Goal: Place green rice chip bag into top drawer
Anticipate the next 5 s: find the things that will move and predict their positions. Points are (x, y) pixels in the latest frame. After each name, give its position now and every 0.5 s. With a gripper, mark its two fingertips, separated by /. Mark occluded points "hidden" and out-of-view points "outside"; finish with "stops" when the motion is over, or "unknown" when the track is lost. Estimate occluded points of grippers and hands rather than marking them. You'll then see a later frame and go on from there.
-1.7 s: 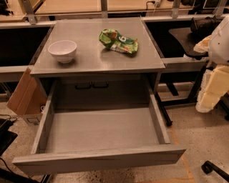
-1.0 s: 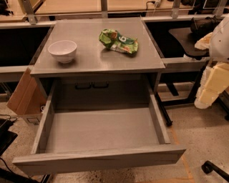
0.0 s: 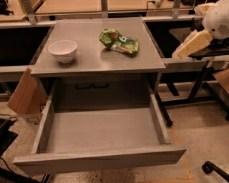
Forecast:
robot gripper with yellow fingers: (174, 56)/(195, 10) (169, 51)/(192, 9) (163, 46)/(189, 8) (145, 43)/(168, 11) (127, 40)/(148, 15) (118, 45)/(139, 21) (112, 48)/(132, 27) (109, 47)/(121, 34) (111, 45)/(116, 38) (111, 44)/(114, 39) (111, 44)/(113, 40)

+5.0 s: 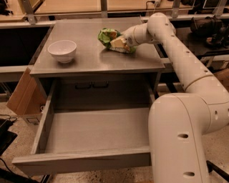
robot gripper with yellow fingers: (111, 44)/(113, 40) (111, 44)/(113, 40) (111, 44)/(113, 40) (111, 44)/(113, 40) (111, 44)/(113, 40) (110, 45)/(114, 39) (108, 48)/(117, 36) (105, 51)/(122, 33) (107, 48)/(118, 35) (109, 45)/(113, 39) (109, 44)/(112, 40)

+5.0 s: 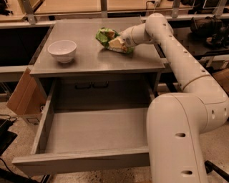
robot gripper with yellow fingers: (109, 44)/(112, 40) (109, 44)/(112, 40) (109, 44)/(112, 40) (109, 44)/(112, 40) (109, 44)/(112, 40) (109, 44)/(112, 40) (109, 44)/(112, 40) (107, 47)/(115, 37) (104, 52)/(121, 33) (105, 52)/(123, 32) (108, 51)/(125, 32)

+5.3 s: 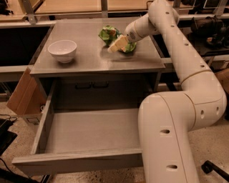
green rice chip bag: (117, 40) (115, 40) (113, 41) (112, 42) (113, 37) (115, 32) (117, 33) (119, 38) (115, 57) (111, 77) (108, 101)
robot gripper with yellow fingers: (109, 51)/(126, 31) (110, 49)/(121, 34) (110, 46)/(117, 37) (110, 45)/(114, 39) (113, 39)/(116, 34) (117, 33)/(119, 28) (119, 34)/(121, 28) (120, 39)/(123, 33) (116, 58)/(119, 52) (112, 78)/(115, 71) (108, 101)/(111, 96)

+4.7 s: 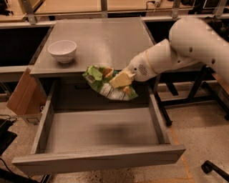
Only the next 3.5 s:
green rice chip bag: (110, 83) (107, 110) (106, 120) (104, 127) (104, 132) stops
robot gripper with yellow fingers: (111, 84)/(114, 78) (107, 110)/(110, 105) (105, 120)/(108, 115) (103, 123)/(108, 115) (99, 127)/(112, 113) (99, 124)/(116, 104) (103, 107)/(118, 83) (113, 88)/(124, 62)

